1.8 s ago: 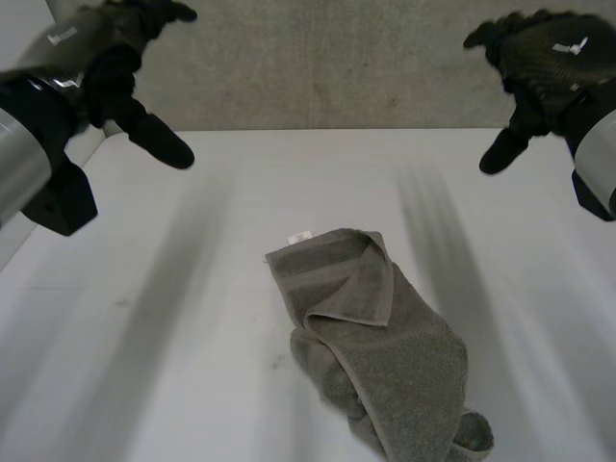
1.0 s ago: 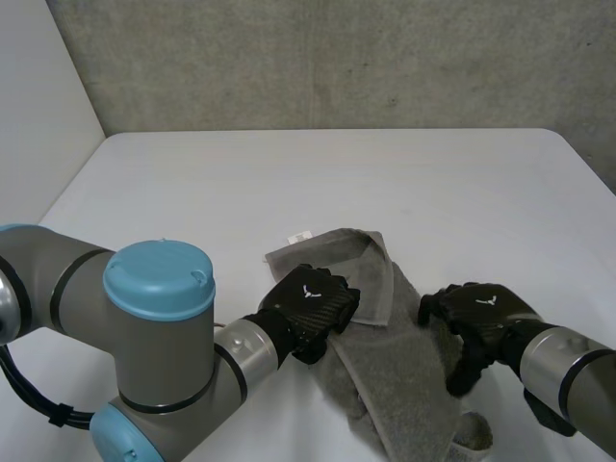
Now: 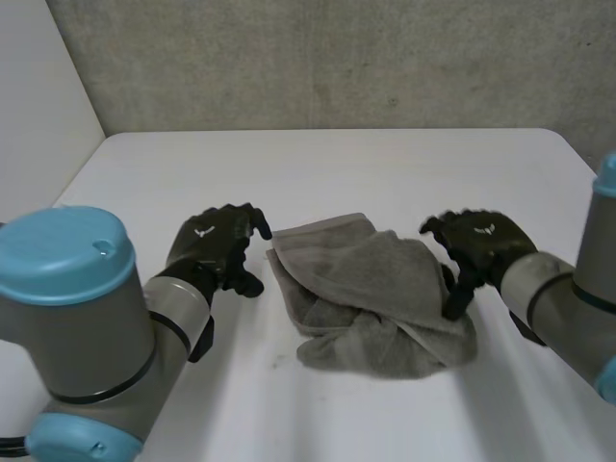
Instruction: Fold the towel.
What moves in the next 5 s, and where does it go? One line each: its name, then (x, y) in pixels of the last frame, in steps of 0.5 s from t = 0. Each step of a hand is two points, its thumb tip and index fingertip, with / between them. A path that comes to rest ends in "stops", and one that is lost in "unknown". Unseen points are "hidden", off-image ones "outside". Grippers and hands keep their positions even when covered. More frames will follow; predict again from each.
gray towel: (371, 301) (379, 309) (385, 314) (387, 311) (386, 311) (385, 311) (324, 287) (263, 264) (202, 241) (202, 219) (322, 246)
left hand: (257, 290)/(267, 236) (295, 306)/(318, 251) (324, 312)/(354, 264) (316, 287)/(333, 267) (313, 290)/(331, 269) (310, 294)/(328, 270) (244, 252)/(265, 225) (177, 210)/(201, 180) (111, 168)/(138, 135) (56, 120)/(80, 99) (147, 223)/(165, 199)
right hand: (450, 314)/(423, 230) (463, 339)/(437, 254) (477, 354)/(453, 268) (493, 338)/(470, 255) (490, 359)/(470, 287) (487, 380)/(471, 319) (426, 349)/(407, 287) (365, 319)/(344, 254) (304, 288)/(280, 222) (367, 172)/(352, 152) (475, 201)/(449, 183)

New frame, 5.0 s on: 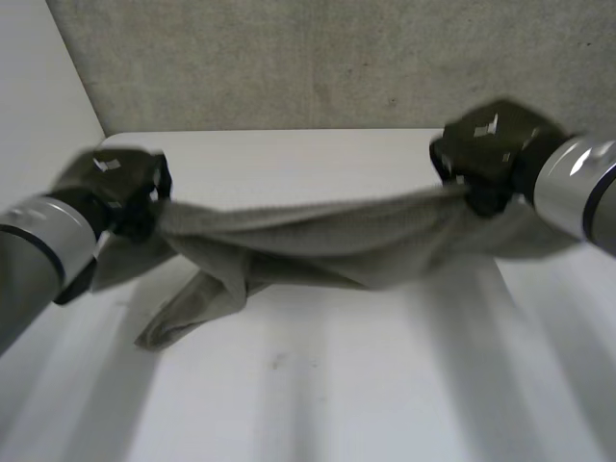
gray towel: (322, 246) (316, 166) (318, 205) (326, 230) (327, 246) (323, 256) (325, 254) (322, 259) (315, 272) (322, 268) (308, 264)
left hand: (147, 223)/(165, 199) (169, 73)/(183, 56) (172, 241)/(186, 220) (170, 279)/(182, 257) (161, 314)/(179, 255) (151, 334)/(176, 254) (143, 315)/(162, 272) (112, 311)/(137, 279) (89, 315)/(124, 271) (155, 255)/(172, 231) (161, 240)/(185, 173)
right hand: (475, 201)/(449, 183) (455, 77)/(444, 53) (447, 253)/(425, 234) (471, 285)/(456, 268) (491, 284)/(479, 268) (500, 276)/(490, 262) (504, 277)/(493, 264) (533, 268)/(518, 255) (554, 250)/(533, 235) (481, 213)/(465, 187) (477, 209)/(455, 141)

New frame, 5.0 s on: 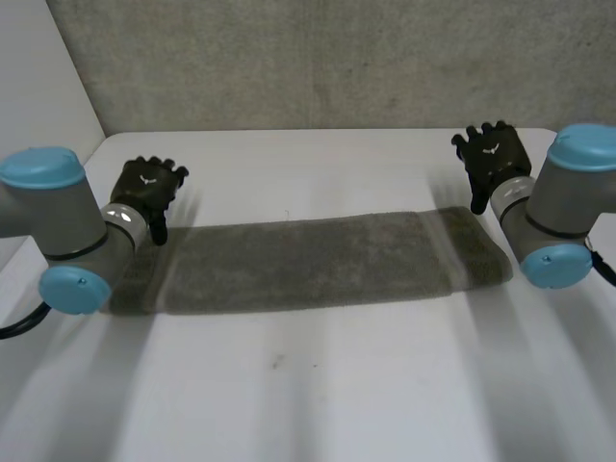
gray towel: (308, 264) (308, 264) (330, 269) (353, 273) (375, 278) (366, 281) (357, 285) (347, 288) (338, 291) (331, 294) (325, 298)
left hand: (161, 240)/(185, 173) (147, 273)/(171, 187) (150, 280)/(172, 193) (152, 287)/(173, 200) (154, 295)/(173, 206) (157, 298)/(177, 209) (159, 301)/(180, 213) (193, 292)/(212, 202) (275, 263)/(286, 172) (302, 284)/(304, 197) (294, 340)/(284, 259)
right hand: (477, 209)/(455, 141) (500, 272)/(480, 229) (465, 256)/(441, 213) (430, 240)/(401, 196) (395, 223)/(362, 180) (403, 238)/(375, 197) (411, 253)/(389, 214) (419, 264)/(400, 215) (426, 271)/(409, 191) (406, 294)/(383, 209) (368, 328)/(333, 254)

